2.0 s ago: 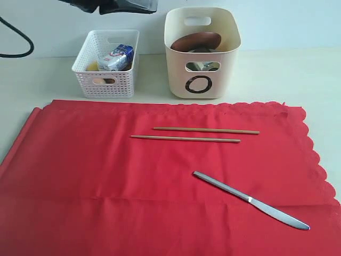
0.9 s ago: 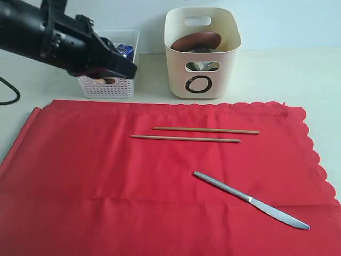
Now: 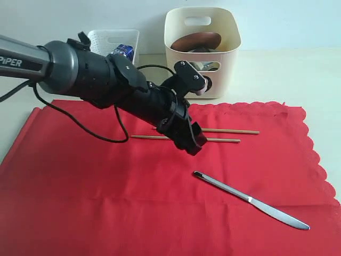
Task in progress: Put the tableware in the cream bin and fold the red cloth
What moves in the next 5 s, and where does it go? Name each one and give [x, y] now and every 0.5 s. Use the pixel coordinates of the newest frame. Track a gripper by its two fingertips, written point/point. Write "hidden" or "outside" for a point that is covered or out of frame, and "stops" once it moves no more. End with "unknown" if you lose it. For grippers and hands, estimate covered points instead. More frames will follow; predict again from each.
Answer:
wooden chopstick: [206, 130] [208, 132] [214, 127] [223, 115] [217, 71] [194, 10] [177, 26] [204, 49] [226, 51] stops
wooden chopstick: [185, 139] [185, 139] [188, 134] [192, 125] [188, 89] [180, 31] [174, 31] [178, 53] [184, 55] hidden hidden
robot's left gripper: [191, 123]/[206, 143] [197, 127]/[210, 147] [204, 138]/[207, 143] [211, 133]/[214, 138] [219, 72]/[224, 76] outside outside outside outside [227, 162]/[227, 162] [252, 169]/[254, 196]

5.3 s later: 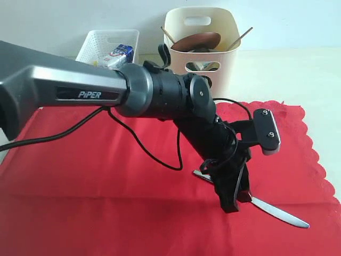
silver table knife: [251, 199] [250, 196] [249, 196] [249, 184] [235, 173] [223, 165] [222, 176] [227, 187] [233, 180] [243, 121] [192, 21]
red scalloped cloth: [167, 182] [168, 183] [169, 185] [169, 185] [169, 185] [169, 185] [169, 185] [171, 185] stops
robot's left gripper: [248, 176]/[251, 203] [248, 186]/[250, 198] [248, 198]/[249, 204] [249, 180]/[251, 187] [231, 169]/[233, 175] [217, 139]/[219, 145] [224, 175]/[231, 192] [223, 176]/[232, 200] [233, 189]/[235, 196] [245, 114]/[248, 121] outside

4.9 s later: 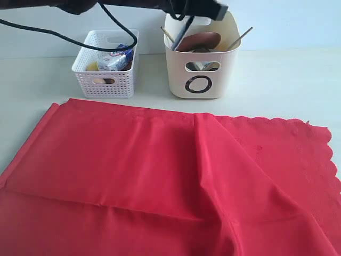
silver table knife: [191, 19] [197, 39] [204, 59] [207, 67] stops
red scalloped cloth: [173, 187] [173, 187] [173, 187] [173, 187] [173, 187] [173, 187] [173, 187] [174, 185] [169, 176] [161, 173] [148, 180]
robot's left gripper: outside outside outside [178, 20]/[178, 20] [106, 79]/[106, 79] [68, 124]/[69, 124] [40, 132]/[73, 140] [47, 142]/[80, 150] [61, 133]/[82, 137] [69, 134]/[71, 134] [37, 141]/[40, 142]

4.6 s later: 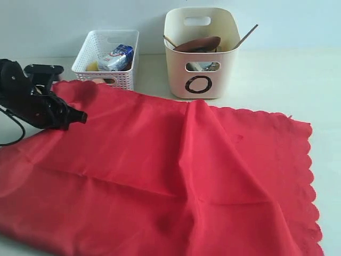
red scalloped cloth: [159, 173] [145, 181] [145, 181] [145, 181] [146, 182] [141, 182] [114, 175] [140, 189] [144, 188] [145, 187] [147, 185]
robot's left gripper: [62, 135]/[65, 135] [36, 143]/[38, 144] [35, 145]/[38, 145] [35, 145]/[37, 146] [34, 148]/[37, 148] [22, 159]/[24, 159] outside [153, 127]/[178, 135] [81, 168]/[82, 168] [89, 197]/[89, 197] [141, 219]/[142, 220]
robot's right gripper: outside outside outside outside outside outside [316, 150]/[316, 150] [268, 163]/[269, 163] stops

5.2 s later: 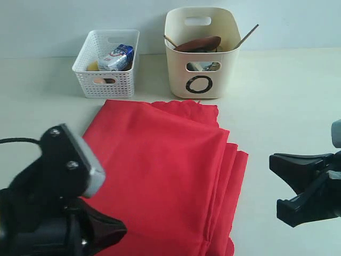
red scalloped cloth: [148, 184] [148, 184] [148, 184] [148, 184] [149, 185] [176, 184] [195, 184] [197, 185] [236, 174] [297, 157] [300, 154]
robot's left gripper: [117, 234]/[118, 235] [68, 225]/[68, 226] [65, 242]/[65, 243] [65, 243]/[66, 244] [65, 243]/[65, 244] [65, 243]/[65, 244] [65, 243]/[65, 244] [66, 242]/[66, 243] [65, 242]/[65, 244] [65, 243]/[65, 244] [65, 247]/[65, 248]
robot's right gripper: [268, 163]/[269, 163] [263, 159]/[263, 159] [203, 169]/[203, 169] [155, 170]/[155, 170] [170, 201]/[170, 201] [202, 192]/[202, 192] [211, 138]/[211, 138] [166, 182]/[167, 182] [234, 184]/[234, 184] [297, 139]/[297, 139] [253, 157]/[253, 157]

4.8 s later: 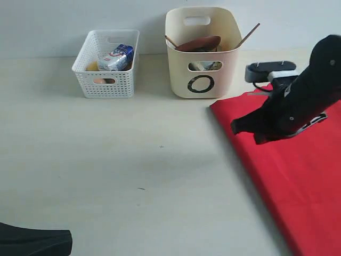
red scalloped cloth: [297, 157] [304, 150] [310, 149] [307, 142] [298, 116] [291, 112] [289, 107] stops
robot's left gripper: [65, 243]/[65, 244] [65, 247]/[65, 248] [65, 247]/[65, 248] [65, 247]/[65, 248] [65, 247]/[65, 248] [65, 250]/[65, 251] [66, 249]/[66, 250] [58, 218]/[59, 219] [43, 185]/[44, 186] stops
robot's right gripper: [256, 139]/[256, 139] [272, 145]/[272, 145] [298, 138]/[298, 138] [335, 161]/[335, 161] [287, 115]/[287, 115] [300, 102]/[300, 102] [308, 96]/[309, 96] outside [322, 98]/[323, 98] [304, 150]/[304, 149] outside

